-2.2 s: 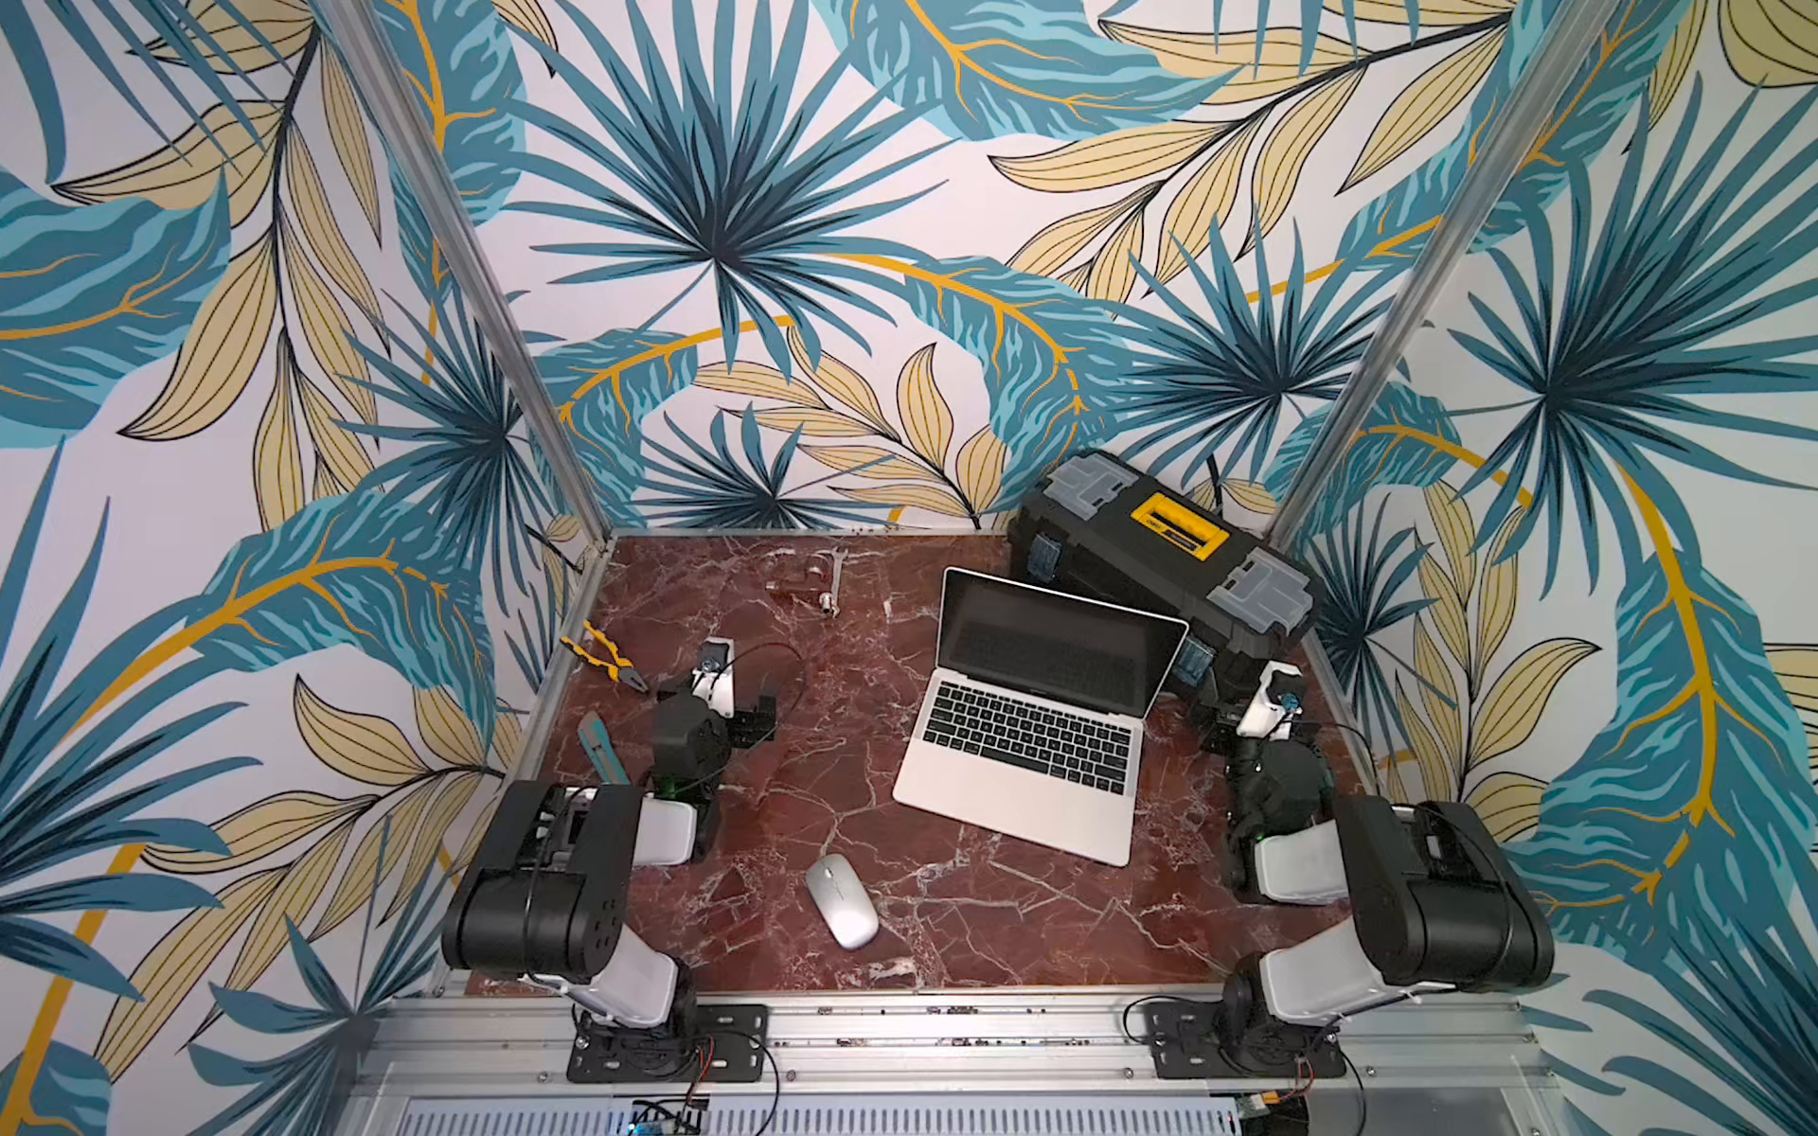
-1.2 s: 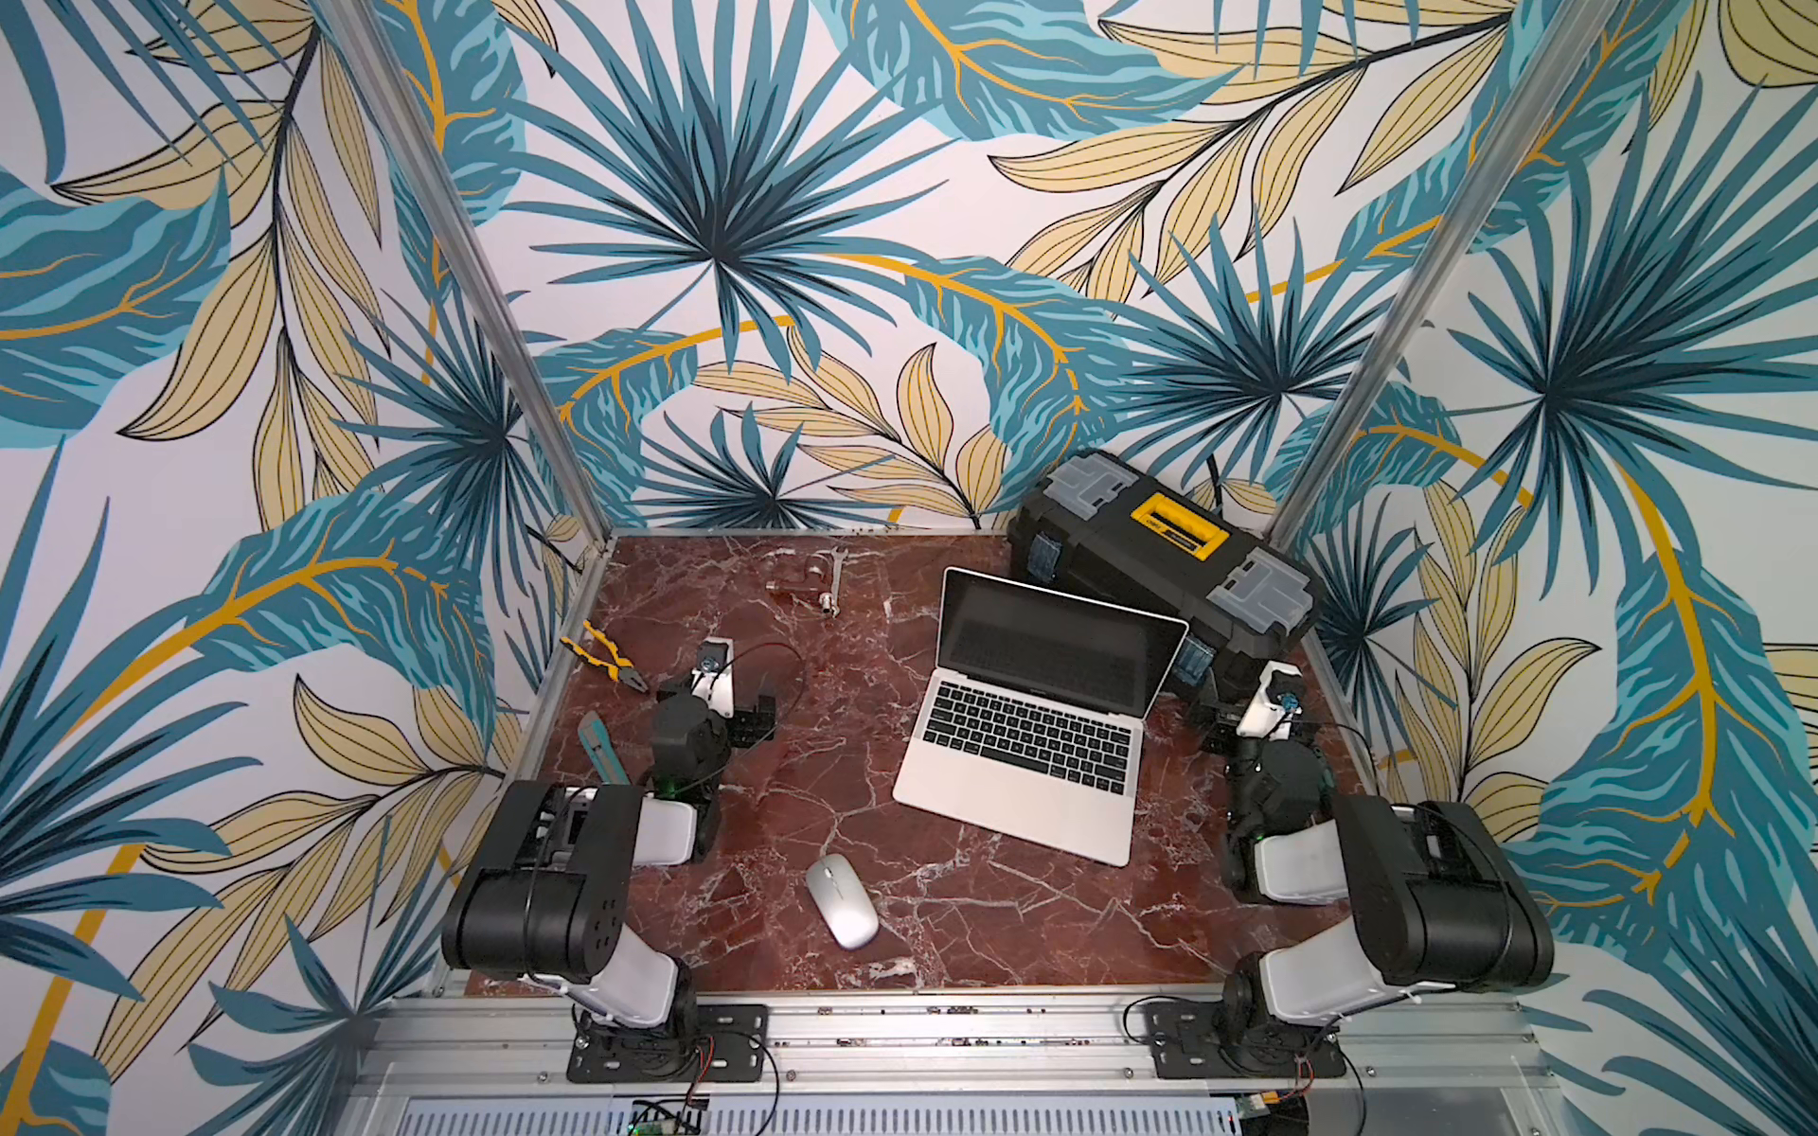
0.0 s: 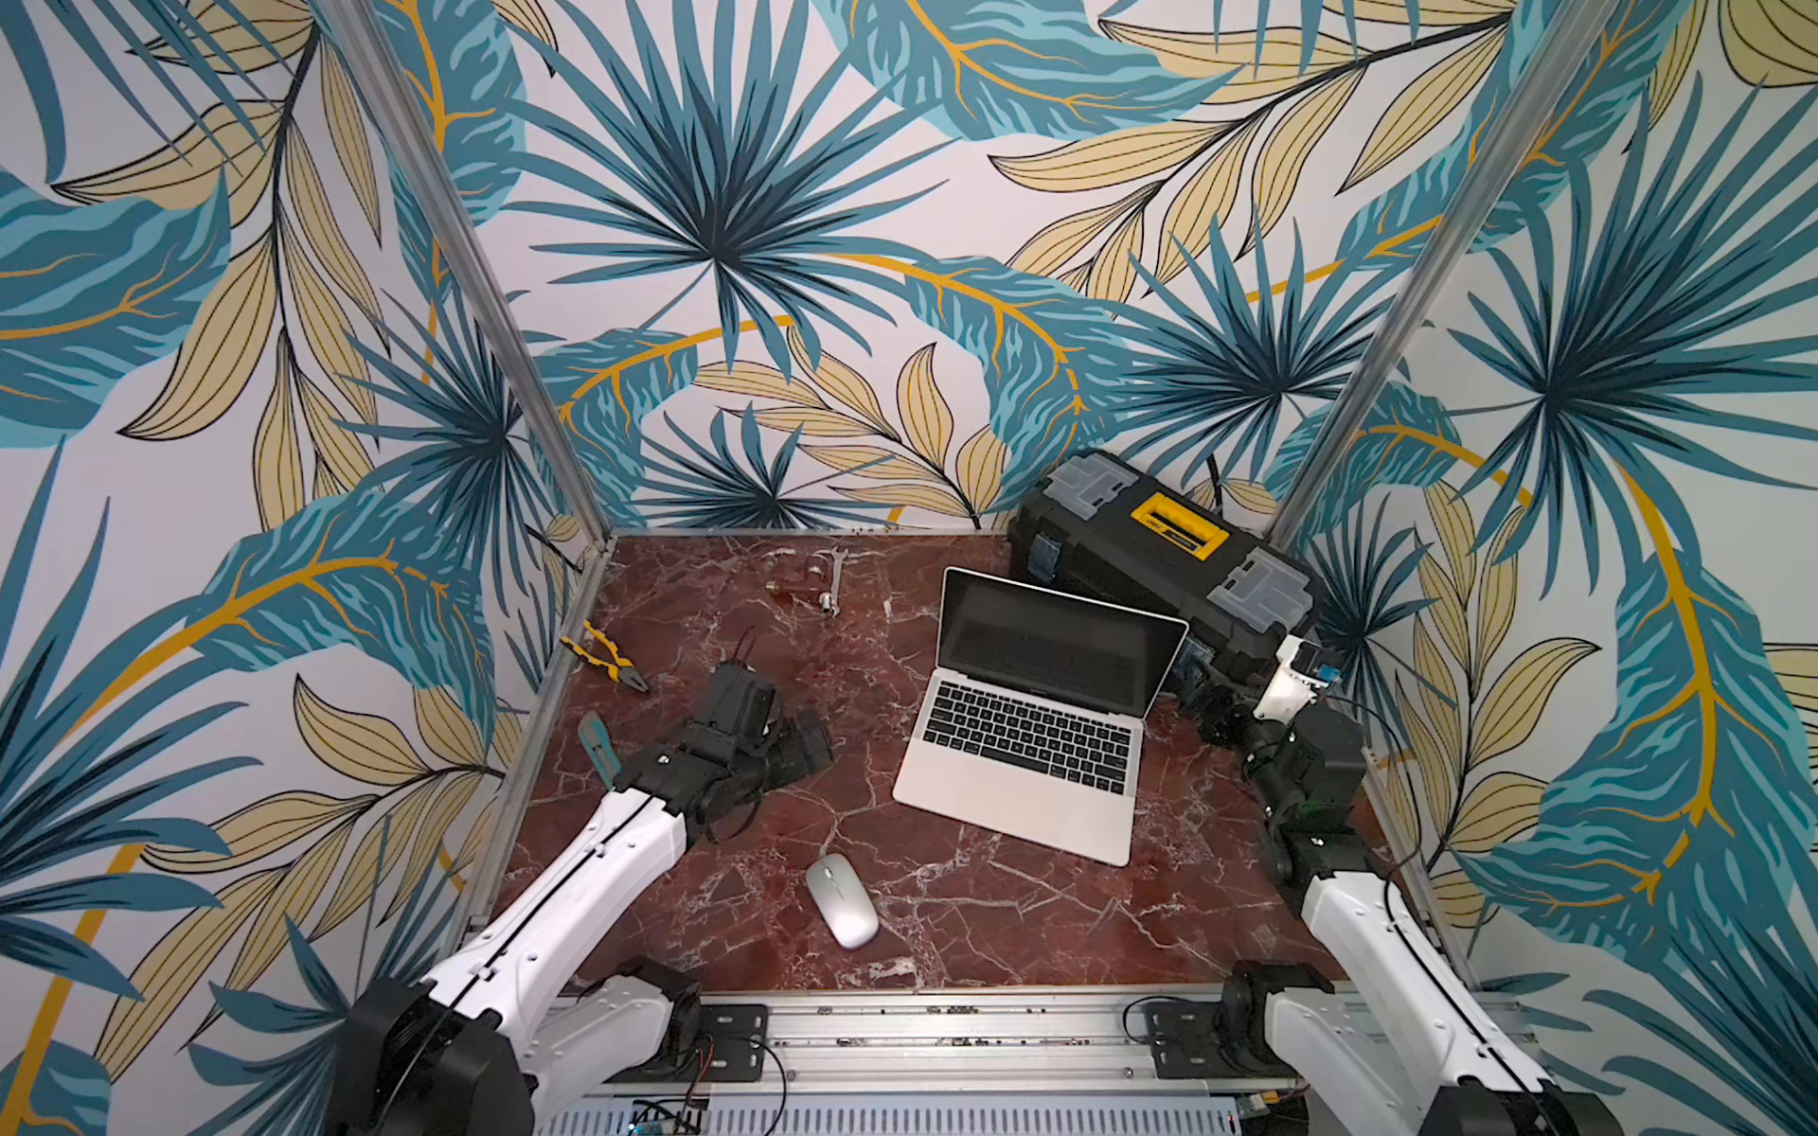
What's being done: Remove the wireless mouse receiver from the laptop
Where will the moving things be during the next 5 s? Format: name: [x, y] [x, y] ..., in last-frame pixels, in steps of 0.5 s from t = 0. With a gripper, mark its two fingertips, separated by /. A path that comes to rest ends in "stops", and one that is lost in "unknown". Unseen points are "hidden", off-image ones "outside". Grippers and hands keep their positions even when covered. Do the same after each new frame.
white wireless mouse: [841, 900] [841, 900] [841, 900] [841, 900] [841, 900] [858, 871] [918, 743] [940, 701] [963, 716] [966, 716] [957, 736]
left gripper: [815, 716]/[832, 758] [846, 809]/[824, 863] [876, 868]/[800, 904] [876, 876]/[808, 909] [869, 884]/[814, 909] [880, 854]/[840, 881] [940, 716]/[929, 756] [966, 681]/[947, 712] [991, 696]/[966, 728] [991, 696]/[966, 730] [906, 688]/[891, 738]
right gripper: [1185, 684]/[1182, 719] [1168, 716]/[1168, 750] [1158, 725]/[1161, 759] [1155, 730]/[1158, 765] [1150, 733]/[1153, 767] [1141, 732]/[1146, 768] [1100, 714]/[1114, 761] [1034, 706]/[1034, 760] [986, 698]/[978, 757] [960, 707]/[952, 753] [948, 737]/[939, 769]

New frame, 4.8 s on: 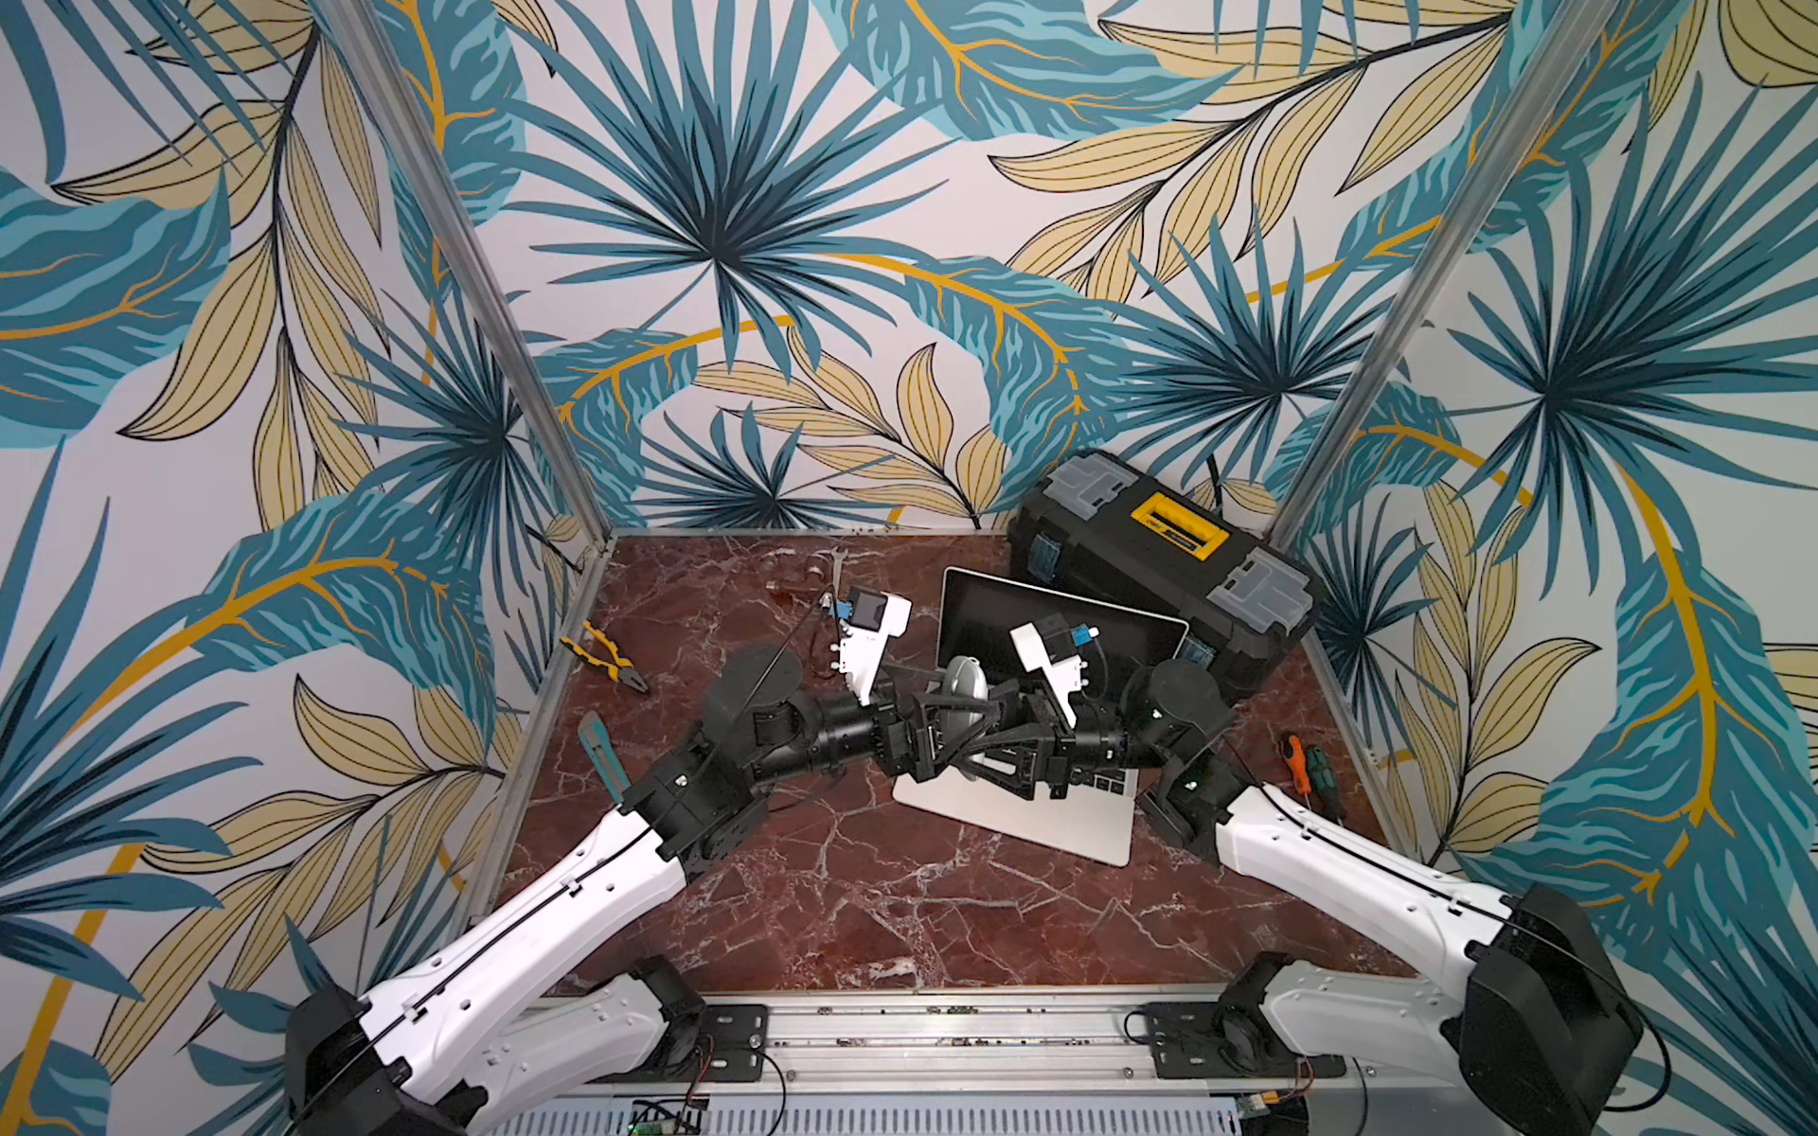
white wireless mouse: [963, 716] [948, 765] [920, 850] [897, 895] stops
open silver laptop: [1037, 716] [1037, 716] [1037, 716] [1037, 716] [1037, 716] [1037, 716] [1037, 716] [1037, 716] [1037, 716] [999, 703] [909, 713]
tiny black USB receiver: hidden hidden [1148, 744] [1148, 744] [1148, 744] [1148, 744] hidden hidden hidden hidden [1026, 721]
left gripper: [991, 699]/[957, 747] [825, 683]/[830, 734] [775, 715]/[795, 763] [774, 727]/[790, 776] [786, 730]/[800, 780] [822, 729]/[833, 773] [874, 719]/[878, 757] [899, 724]/[907, 758] [919, 735]/[927, 761] [909, 742]/[916, 766] [841, 772]/[844, 801]
right gripper: [957, 716]/[952, 753] [940, 767]/[927, 796] [932, 846]/[915, 880] [917, 881]/[897, 918] [915, 872]/[897, 909] [950, 781]/[960, 817] [1069, 778]/[1069, 813] [1106, 776]/[1100, 804] [1095, 762]/[1089, 788] [1069, 749]/[1064, 775] [991, 744]/[988, 770]

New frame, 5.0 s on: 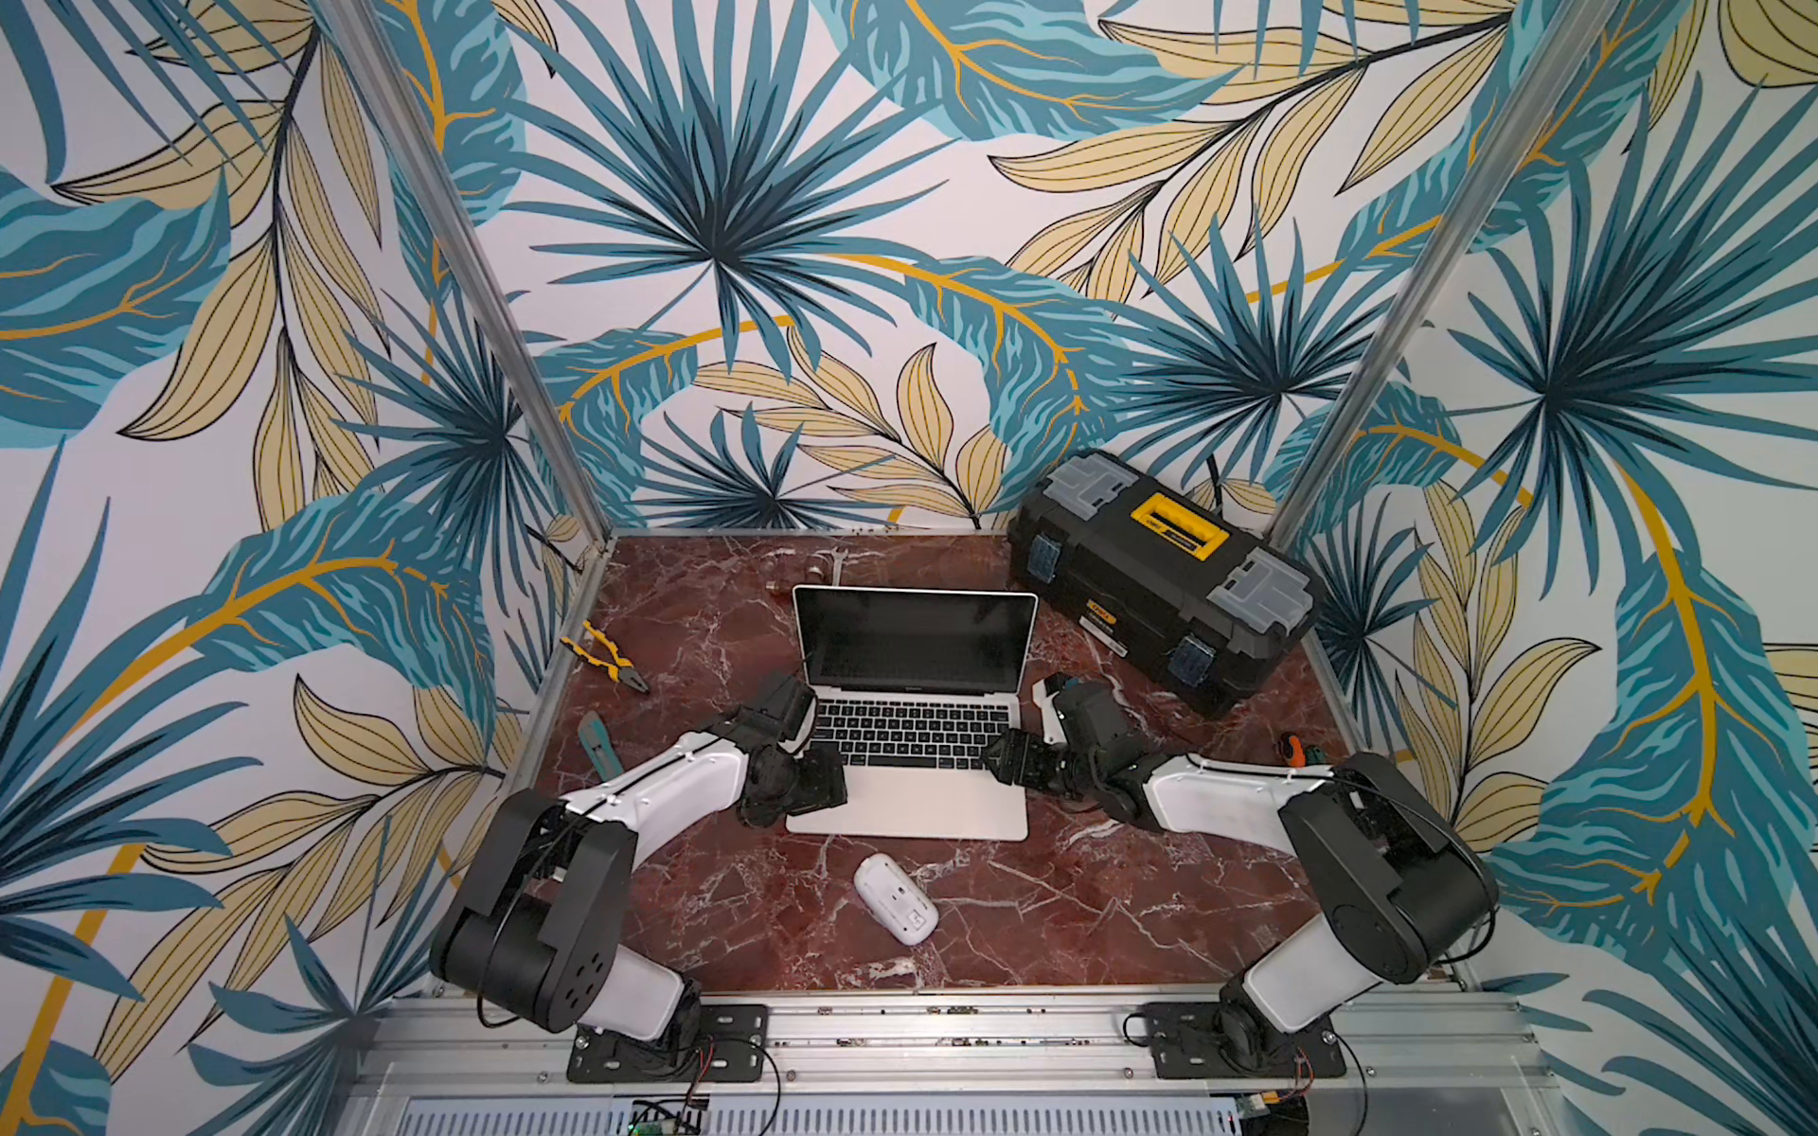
right gripper: [991, 744]/[988, 770] [985, 745]/[986, 771] [1000, 730]/[1012, 756] [1016, 750]/[1031, 773] [1040, 755]/[1054, 774] [1029, 734]/[1036, 748] [1019, 722]/[1022, 736] [1017, 719]/[1019, 732] [1017, 719]/[1017, 730] [1021, 719]/[1021, 730] [1035, 720]/[1035, 731]

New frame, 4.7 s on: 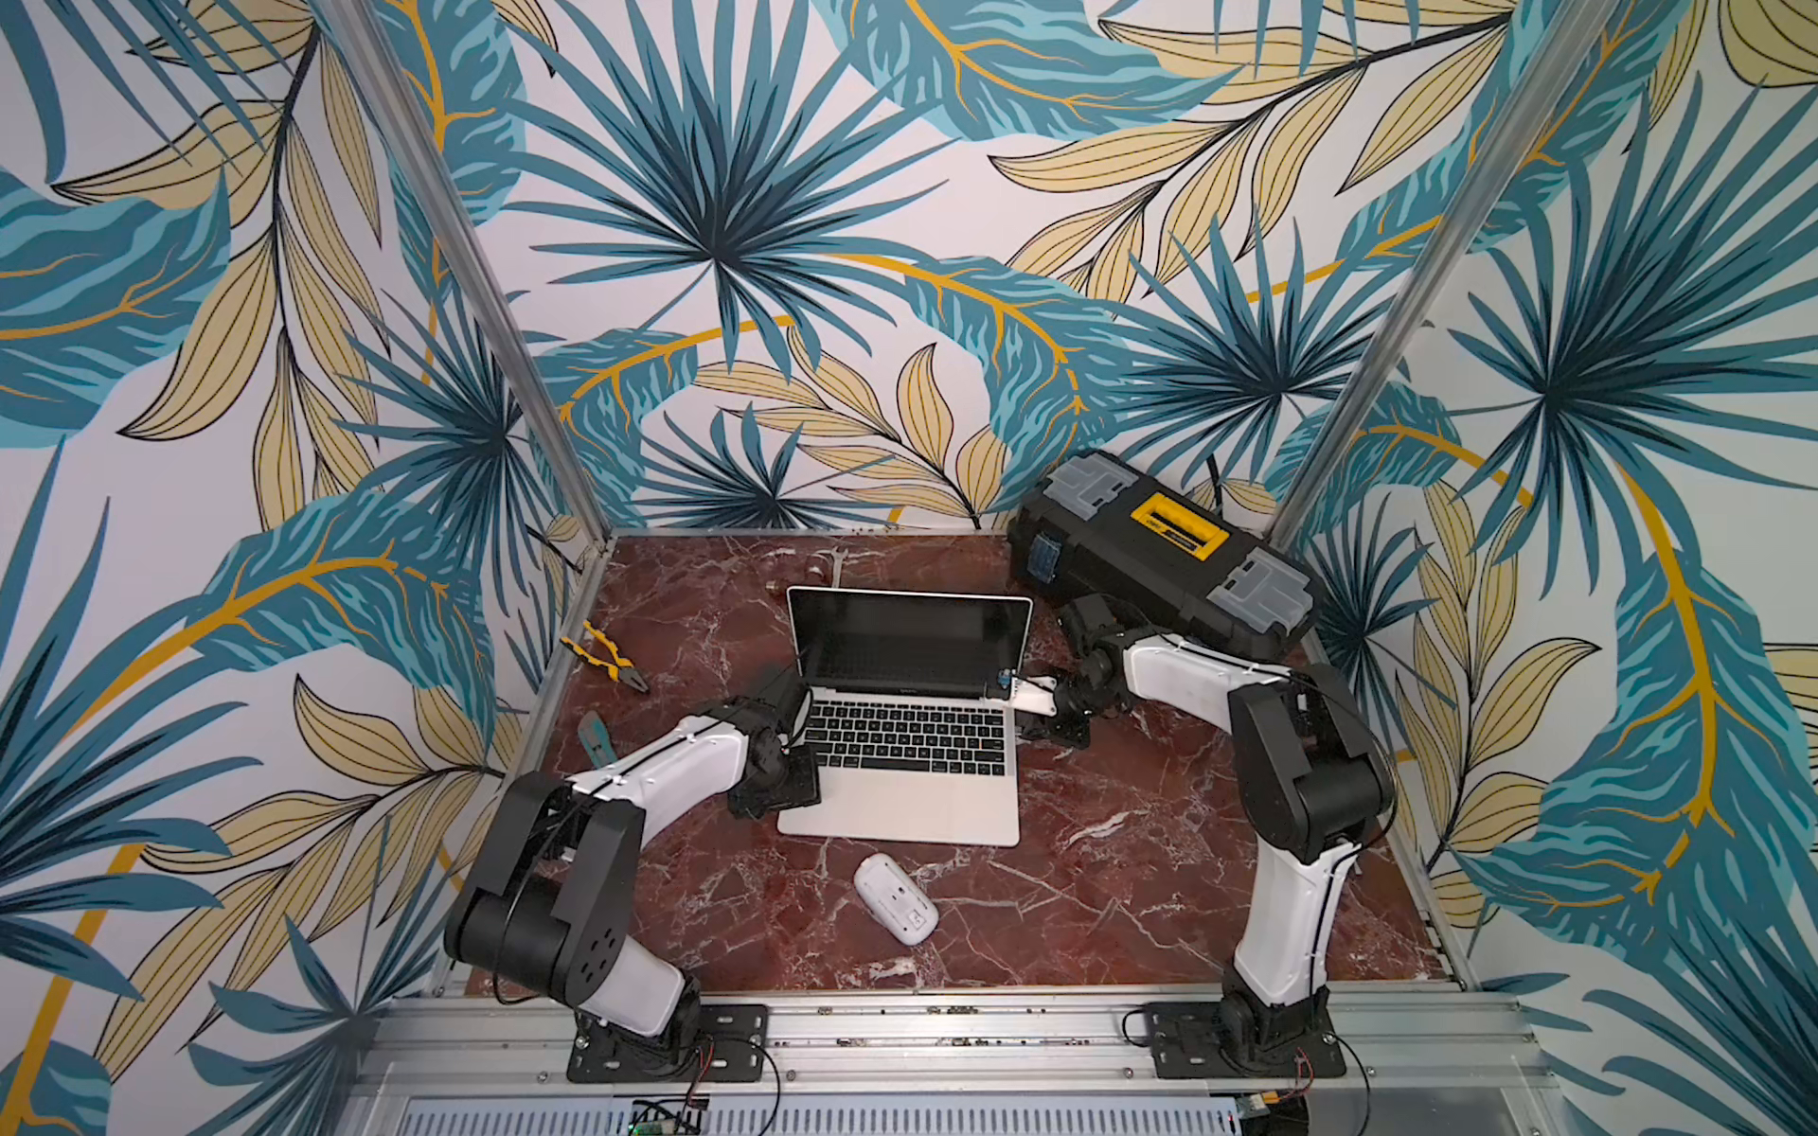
tiny black USB receiver: [1023, 724] [1046, 726] [1039, 757] [1016, 794] [998, 804] [994, 804] [989, 807] stops
left gripper: [815, 775]/[818, 801] [813, 773]/[816, 803] [852, 786]/[853, 820] [893, 802]/[892, 840] [889, 807]/[886, 850] [885, 818]/[881, 863] [878, 817]/[872, 867] [882, 772]/[863, 827] [869, 768]/[837, 848] [849, 830]/[827, 939] [866, 837]/[841, 941]
right gripper: [1023, 719]/[1023, 730] [1046, 721]/[1046, 732] [1039, 751]/[1039, 763] [1016, 788]/[1016, 800] [998, 798]/[998, 809] [994, 798]/[994, 809] [989, 801]/[989, 813] stops

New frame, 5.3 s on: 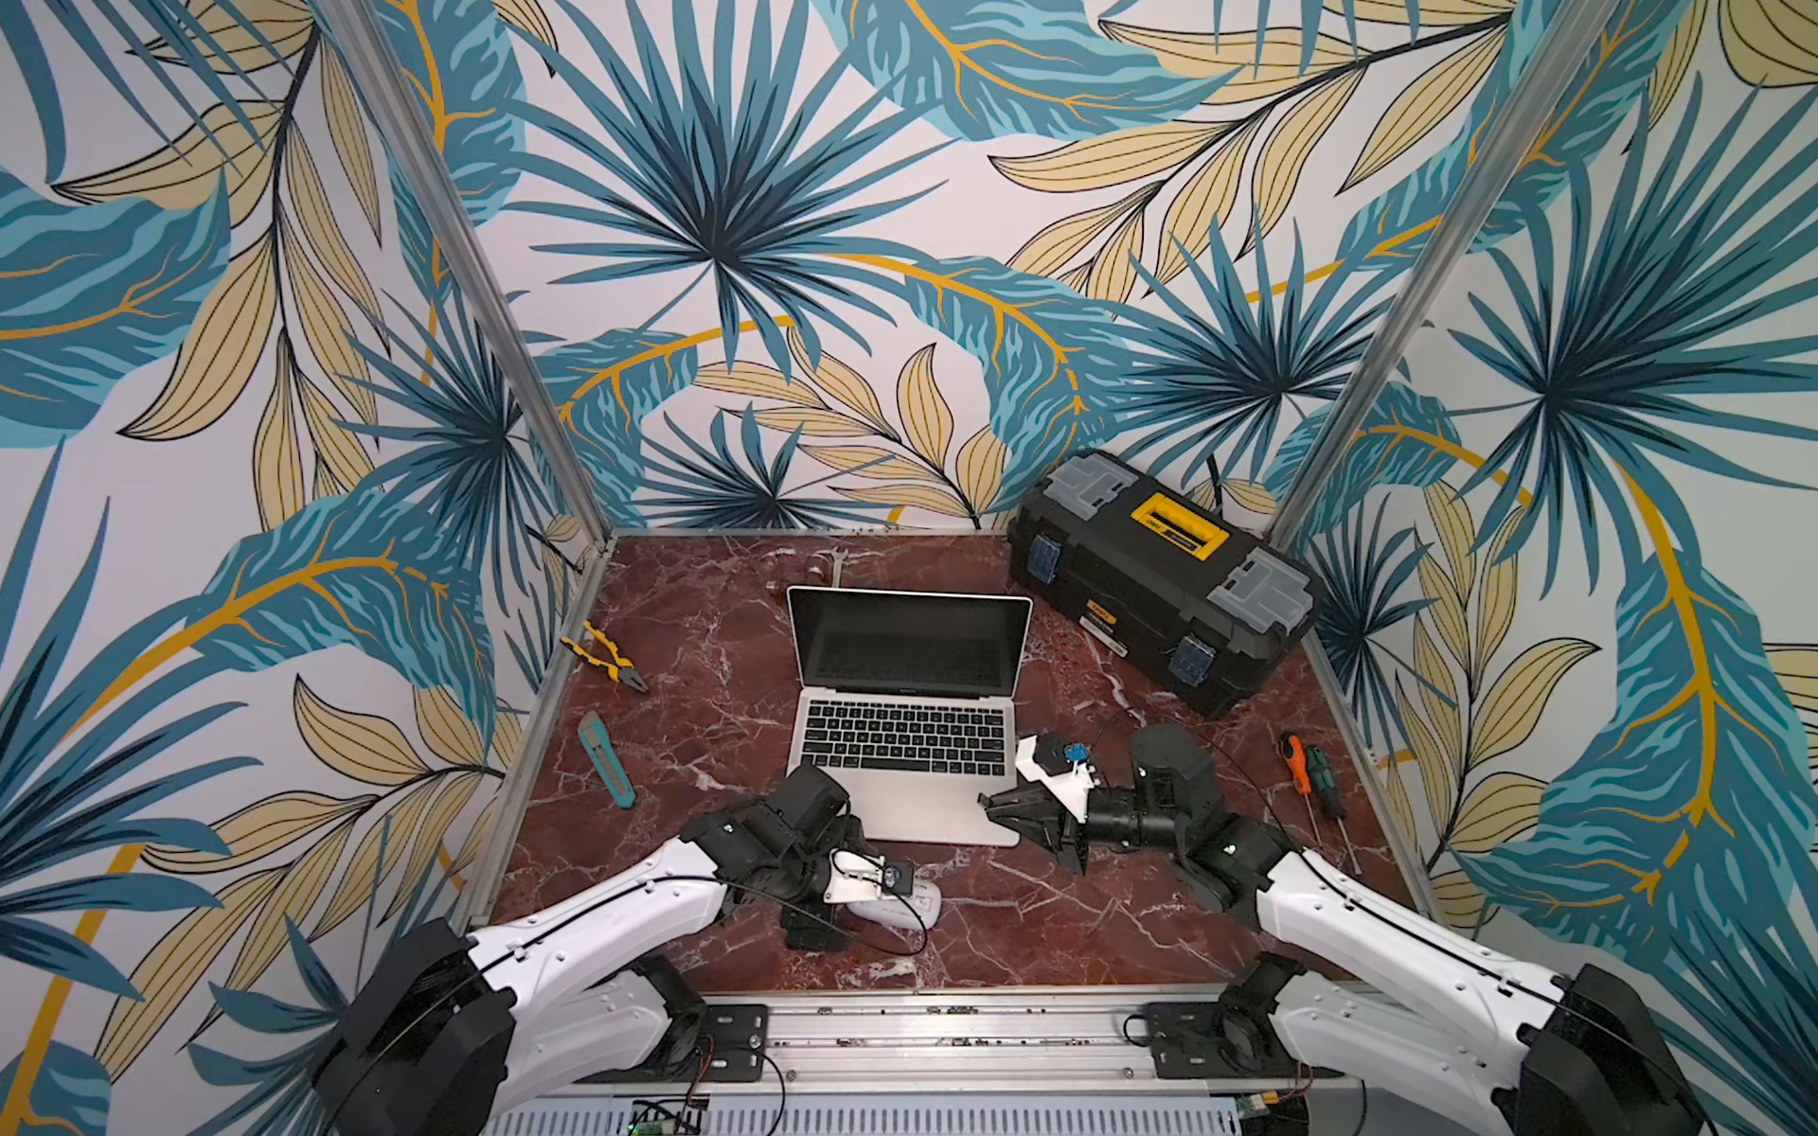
white wireless mouse: [892, 900] [892, 900] [895, 900] [906, 895] [960, 878] [974, 906] [969, 897] stops
tiny black USB receiver: [980, 801] [980, 804] [983, 804] [983, 804] [991, 795] [1008, 787] [1011, 790] stops
left gripper: [866, 852]/[841, 946] [872, 863]/[849, 932] [875, 871]/[855, 929] [889, 866]/[869, 914] [943, 849]/[926, 897] [957, 878]/[940, 929] [952, 875]/[946, 934] [943, 875]/[935, 943] [937, 878]/[937, 940] stops
right gripper: [980, 795]/[980, 807] [980, 798]/[980, 809] [983, 798]/[983, 809] [983, 798]/[983, 809] [991, 790]/[991, 801] [1008, 781]/[1008, 792] [1011, 784]/[1011, 795] stops

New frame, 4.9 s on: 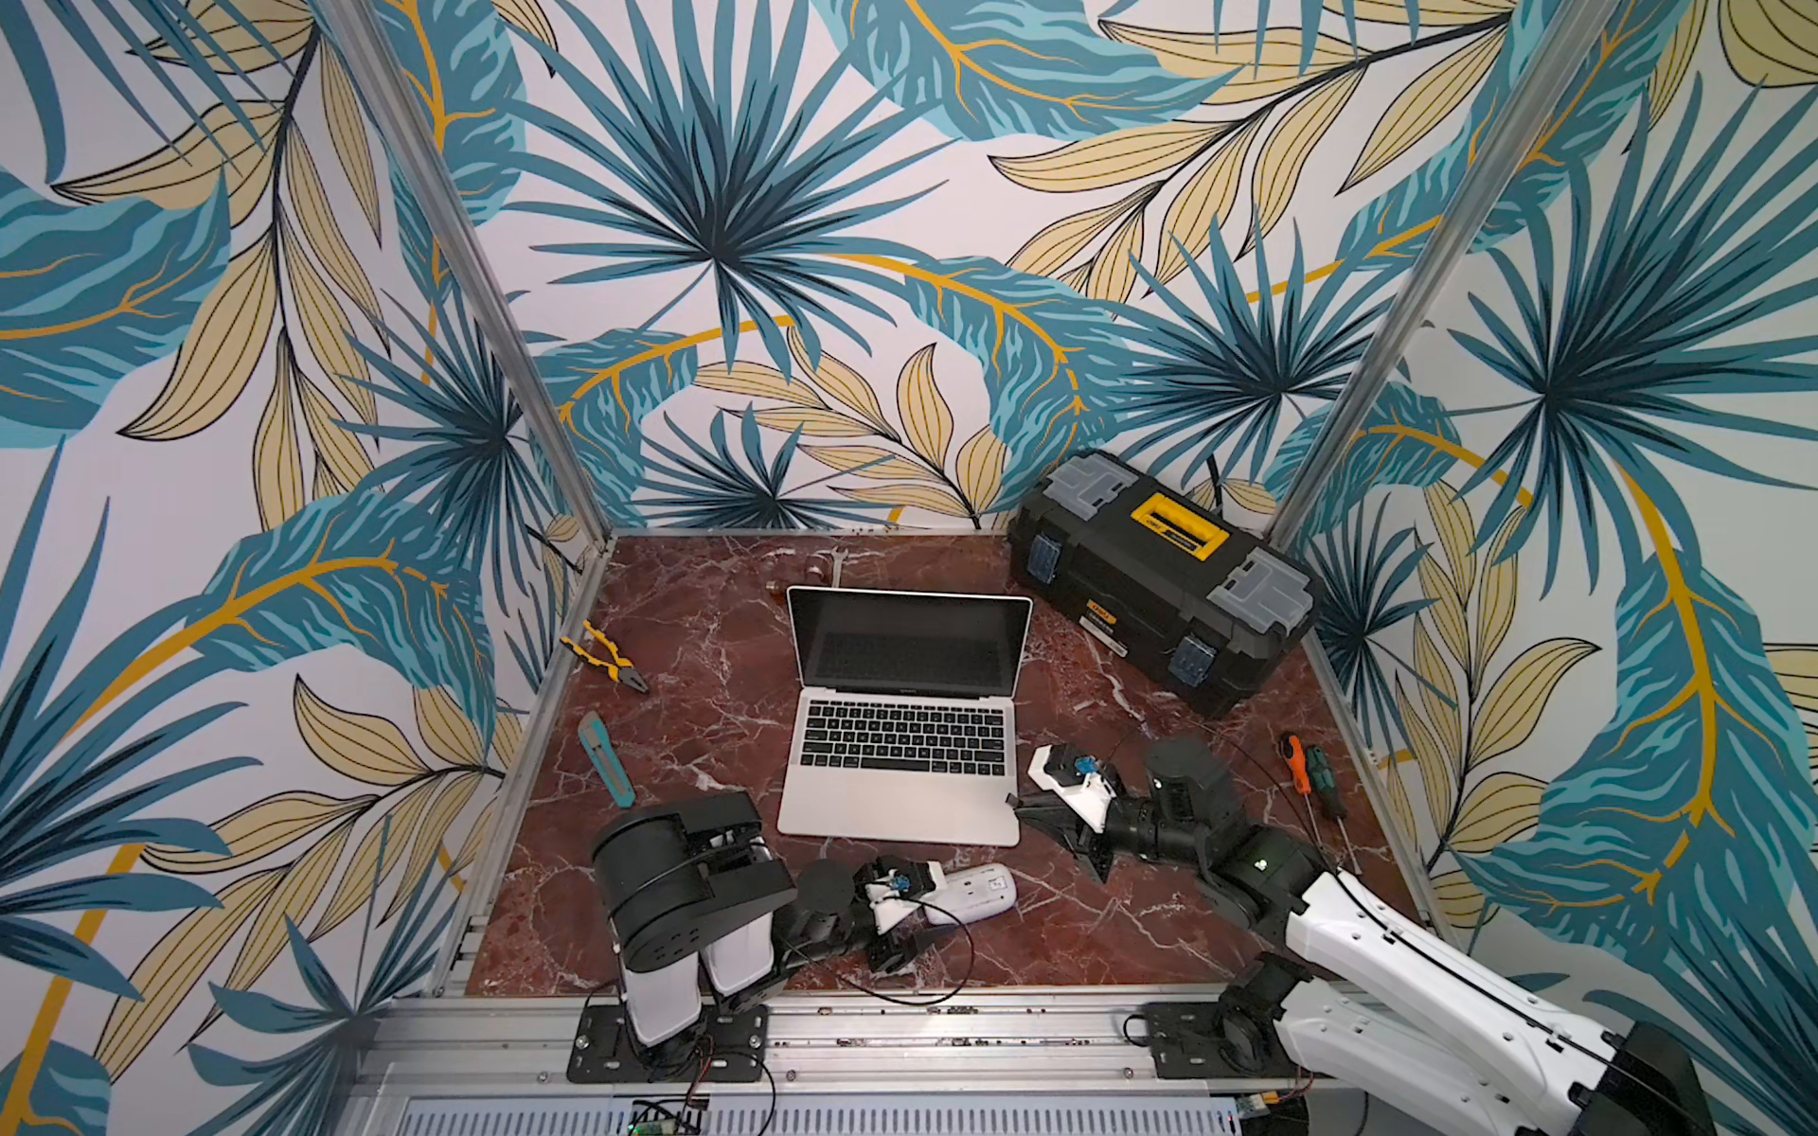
tiny black USB receiver: [1008, 801] [1006, 804] [994, 821] [998, 861] [1000, 883] hidden hidden hidden hidden [994, 883] [994, 883]
right gripper: [1008, 795]/[1008, 807] [1006, 798]/[1006, 809] [994, 815]/[994, 826] [998, 856]/[998, 867] [999, 878]/[1000, 889] [997, 878]/[1000, 889] [997, 878]/[1000, 890] [997, 878]/[1000, 892] [998, 876]/[1000, 891] [999, 868]/[1002, 882] [995, 849]/[1000, 863]

